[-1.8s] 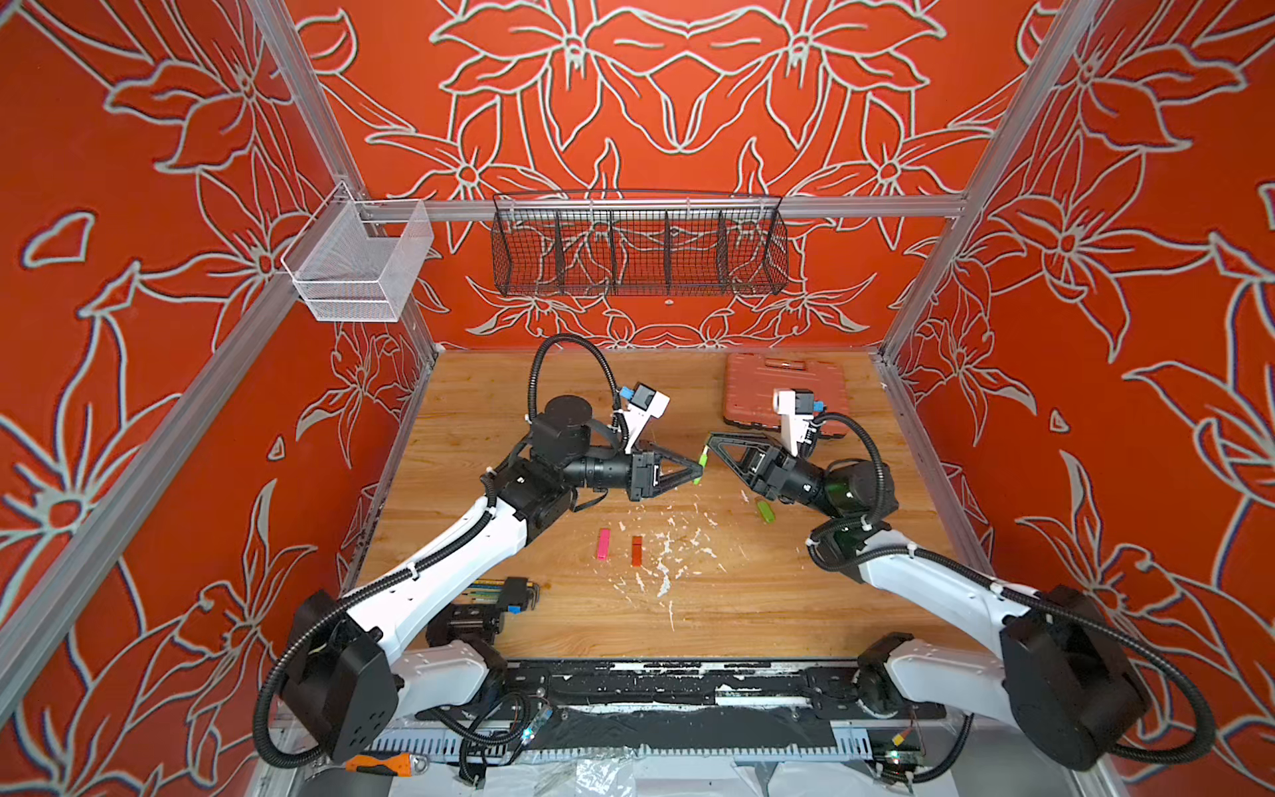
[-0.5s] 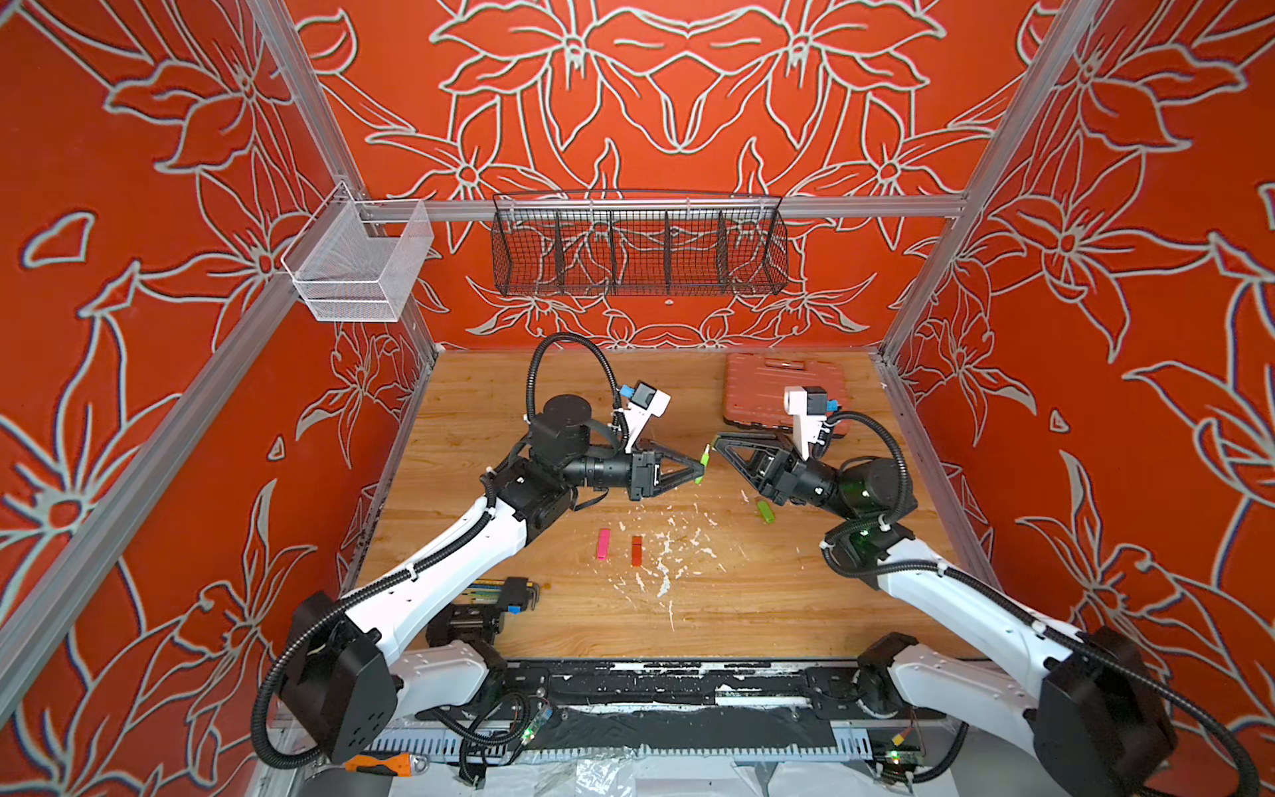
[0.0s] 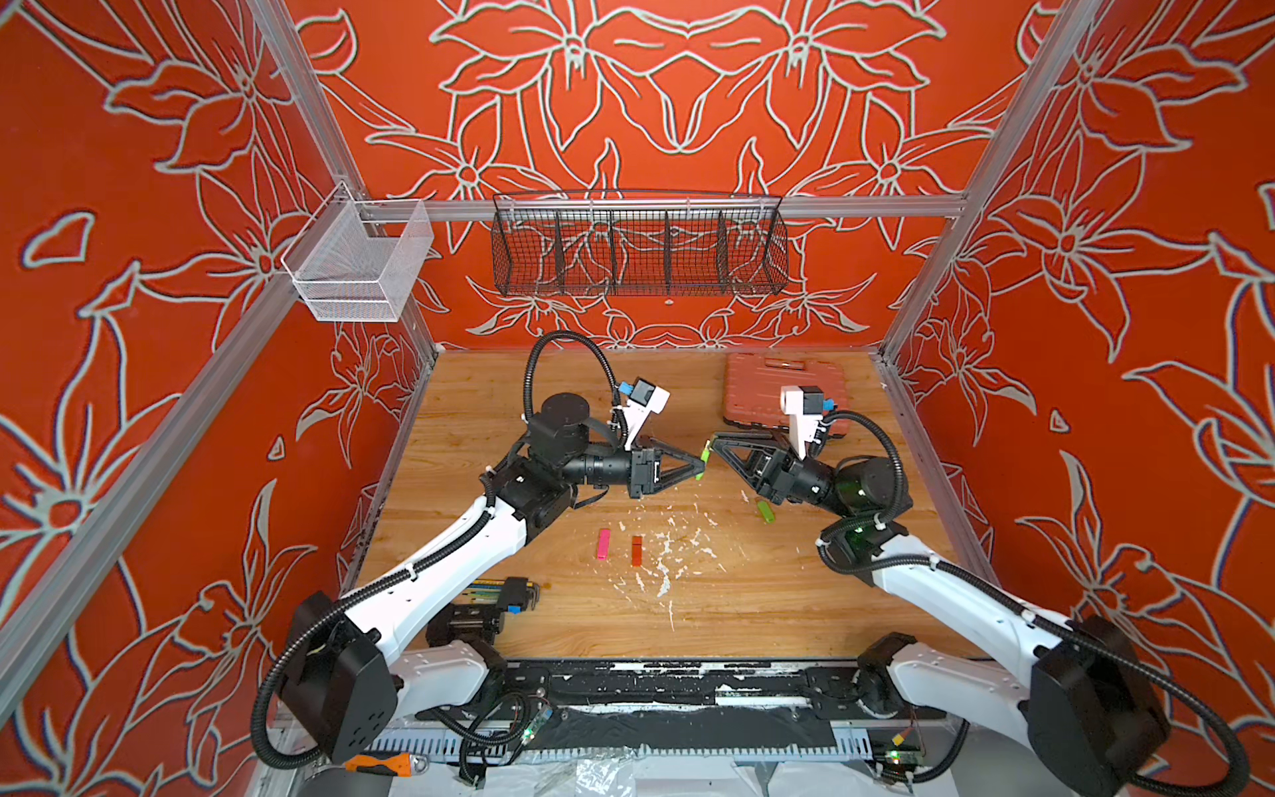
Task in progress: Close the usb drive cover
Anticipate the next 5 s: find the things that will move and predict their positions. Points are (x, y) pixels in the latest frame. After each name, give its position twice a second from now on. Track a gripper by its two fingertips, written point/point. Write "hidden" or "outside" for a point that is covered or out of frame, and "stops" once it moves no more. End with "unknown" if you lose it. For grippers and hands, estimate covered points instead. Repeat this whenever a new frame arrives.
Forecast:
robot's right gripper: (714, 442)/(713, 437) (716, 429)/(716, 424) (713, 437)/(713, 431) (715, 441)/(714, 435) (720, 438)/(718, 431) (722, 452)/(720, 438) (732, 439)/(733, 416) (720, 408)/(727, 391) (708, 415)/(716, 399) (708, 419)/(719, 404) (734, 437)/(736, 417)

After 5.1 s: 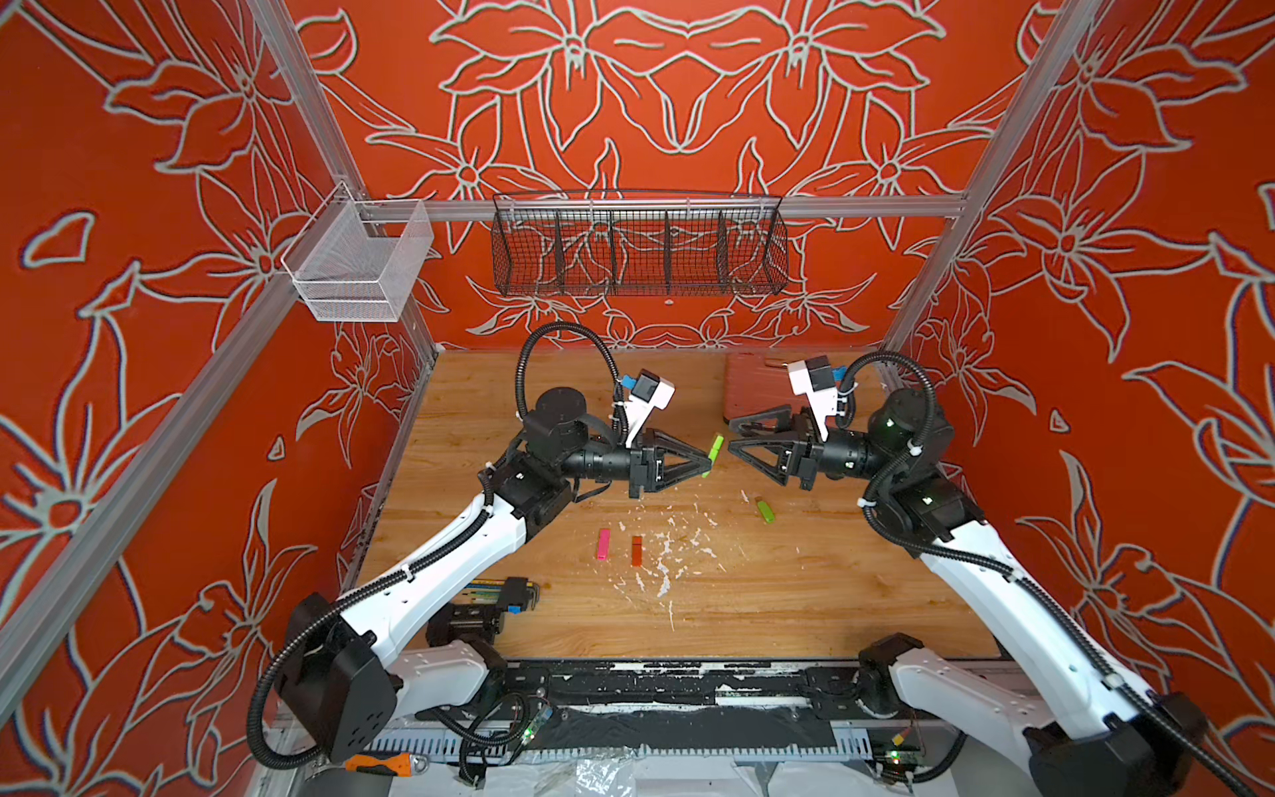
green usb drive: (713, 456) (715, 457) (715, 458) (715, 458) (716, 457) (717, 456) (718, 456) (719, 456) (725, 446) (728, 436) (733, 428)
green usb cap: (719, 440) (721, 440) (721, 440) (721, 440) (722, 438) (722, 441) (722, 446) (723, 446) (727, 438) (732, 428) (737, 420)
robot's left gripper: (708, 461)/(709, 465) (711, 463)/(712, 467) (712, 462)/(713, 466) (712, 461)/(715, 469) (717, 462)/(719, 469) (723, 461)/(724, 465) (723, 461)/(724, 465) (724, 461)/(725, 465) (729, 452)/(730, 455) (730, 440)/(732, 442) (736, 430)/(737, 432)
robot's right gripper: (730, 445)/(730, 426) (720, 452)/(716, 431) (711, 456)/(710, 438) (711, 446)/(710, 440) (708, 444)/(708, 438) (719, 443)/(721, 423) (717, 432)/(719, 416) (717, 432)/(718, 424) (719, 425)/(722, 419) (720, 421)/(724, 418) (731, 405)/(735, 403)

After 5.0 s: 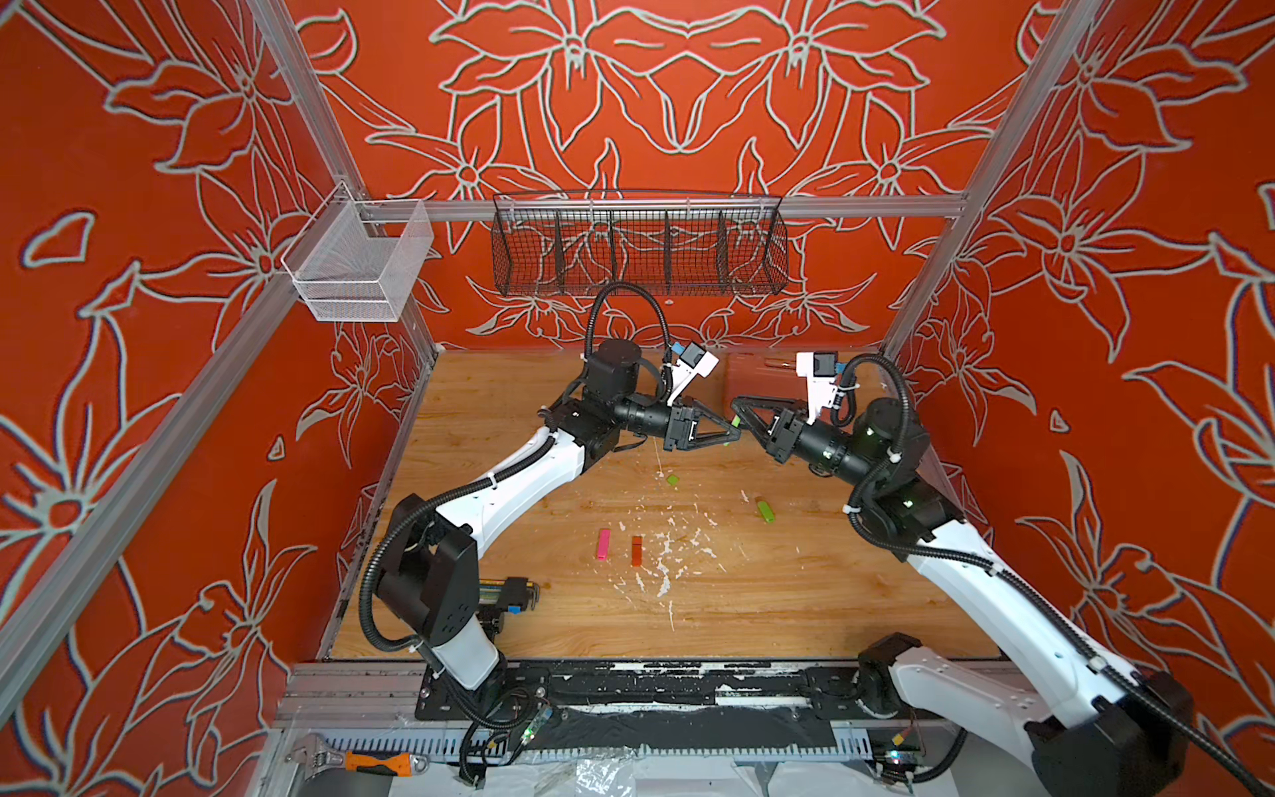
green usb drive: (733, 428) (713, 448) hidden hidden hidden (677, 550) stops
green usb cap: (737, 420) (717, 438) hidden hidden hidden (677, 536) stops
robot's left gripper: (736, 430)/(737, 432) (713, 457)/(717, 458) (678, 541)/(684, 541) (667, 550)/(689, 551) (652, 521)/(691, 523) (661, 505)/(700, 512) (718, 510)/(747, 520) (718, 523)/(743, 535) (725, 523)/(740, 529) (685, 521)/(690, 522) (601, 488)/(606, 488)
robot's right gripper: (731, 405)/(735, 403) (739, 434)/(754, 430) (757, 488)/(785, 486) (756, 514)/(779, 510) (759, 515)/(769, 513) (732, 526)/(758, 525) (795, 489)/(828, 495) (794, 494)/(827, 501) (804, 496)/(838, 502) (787, 486)/(820, 489) (669, 474)/(694, 466)

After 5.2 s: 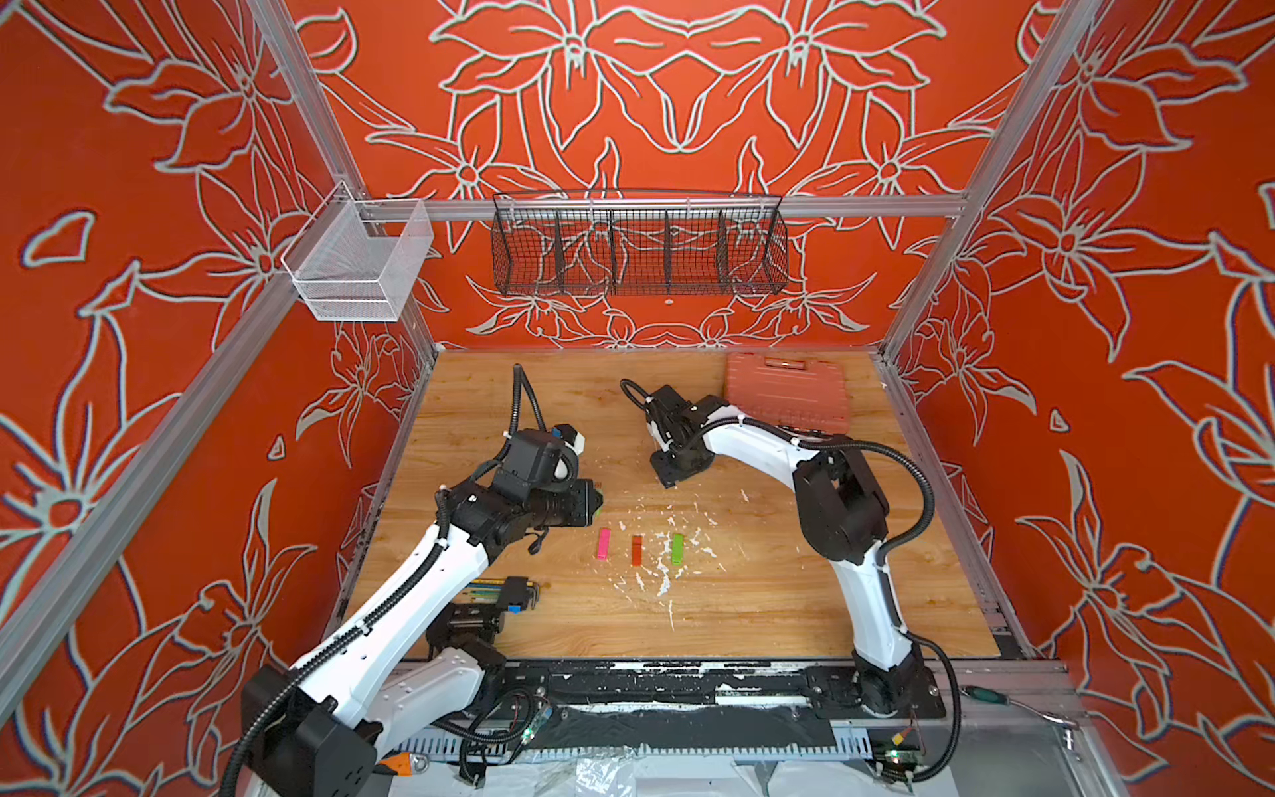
green usb drive: hidden hidden hidden hidden hidden (667, 498) (705, 488) (709, 477) (713, 466) stops
robot's left gripper: (594, 501)/(600, 501) (601, 501)/(607, 501) (604, 501)/(609, 501) (604, 501)/(609, 501) (614, 499)/(619, 499) (666, 496)/(669, 497) (703, 486)/(705, 488) (708, 475)/(710, 476) (711, 466)/(712, 468) stops
robot's right gripper: (664, 479)/(687, 468) (668, 482)/(685, 468) (667, 483)/(680, 472) (666, 481)/(677, 472) (670, 478)/(677, 473) (701, 429)/(706, 429) (709, 433)/(709, 432) (718, 440)/(717, 438) (732, 428)/(730, 425) stops

